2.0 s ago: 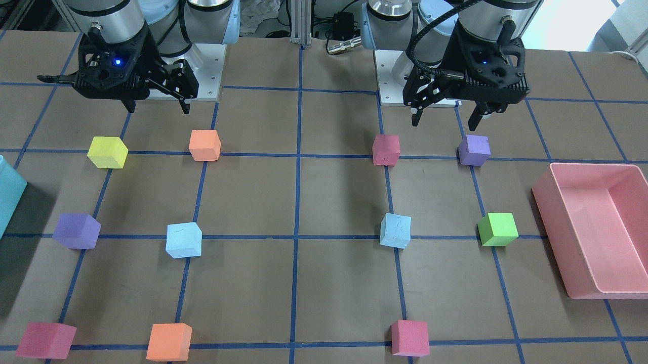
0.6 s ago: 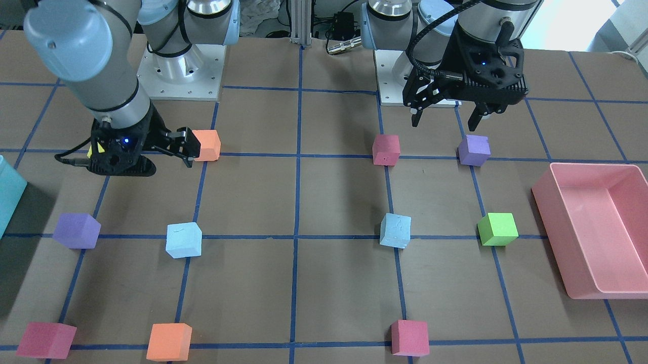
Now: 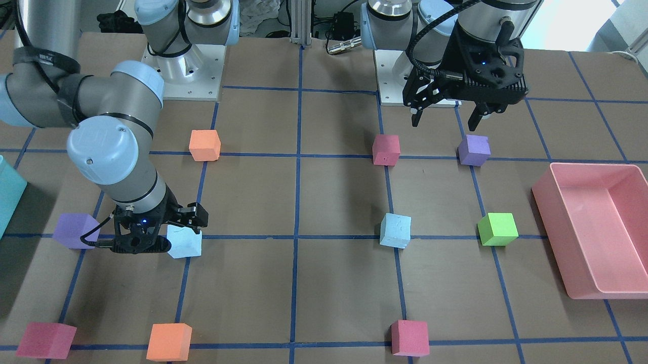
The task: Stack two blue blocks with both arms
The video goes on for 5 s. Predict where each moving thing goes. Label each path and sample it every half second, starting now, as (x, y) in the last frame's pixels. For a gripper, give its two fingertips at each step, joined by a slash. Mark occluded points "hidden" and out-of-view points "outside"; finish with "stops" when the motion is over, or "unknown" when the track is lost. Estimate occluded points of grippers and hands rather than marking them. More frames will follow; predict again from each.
light blue block: (183, 240) (183, 240) (183, 240) (197, 254) (228, 285) (258, 301) (287, 301) (291, 298) stops
light blue block: (395, 231) (395, 231) (395, 231) (395, 231) (395, 231) (395, 231) (395, 231) (395, 231) (396, 232) (397, 234) (386, 241)
robot's left gripper: (468, 128)/(416, 124) (467, 129)/(415, 124) (467, 129)/(416, 125) (462, 143)/(412, 139) (443, 191)/(399, 187) (427, 214)/(388, 211) (421, 226)/(383, 222) (415, 226)/(379, 222) (413, 228)/(378, 224) (408, 233)/(383, 231) (409, 241)/(386, 239)
robot's right gripper: (197, 229)/(154, 230) (201, 244)/(161, 247) (199, 246)/(166, 248) (191, 260)/(167, 260) (225, 294)/(200, 291) (276, 313)/(251, 310) (299, 308)/(275, 305) (303, 304)/(278, 302) (309, 303)/(268, 299) (264, 290)/(217, 284) (185, 226)/(132, 220)

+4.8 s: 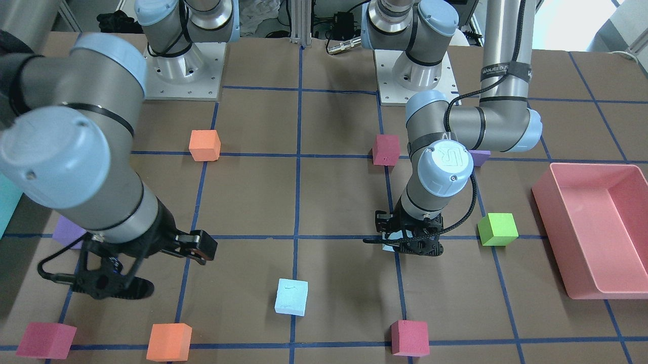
light blue block: (398, 235) (366, 252) (332, 271) (297, 291) (292, 293) (291, 292) stops
robot's left gripper: (408, 236)/(387, 234) (393, 246)/(368, 245) (344, 267)/(318, 267) (318, 286)/(292, 287) (310, 290)/(284, 291) (309, 290)/(283, 291) (308, 290)/(282, 290) (306, 289)/(281, 290) (305, 287)/(275, 288) (313, 286)/(270, 287) (363, 264)/(316, 259)
robot's right gripper: (206, 259)/(154, 253) (181, 168)/(129, 162) (184, 143)/(133, 139) (185, 130)/(134, 127) (183, 124)/(132, 122) (182, 116)/(131, 114) (176, 115)/(125, 112) stops

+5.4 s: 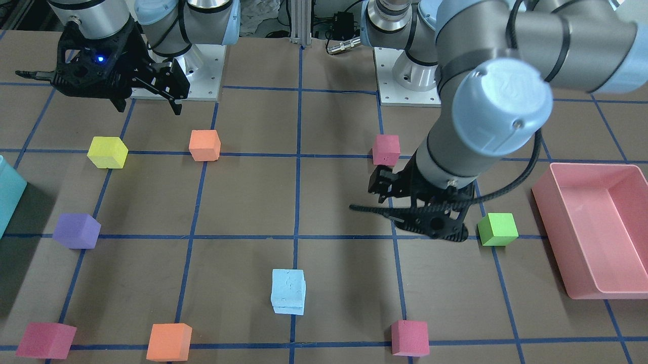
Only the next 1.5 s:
robot's left gripper: (428, 208)/(382, 198) (455, 143)/(405, 133) (466, 139)/(412, 131) (468, 141)/(414, 135)

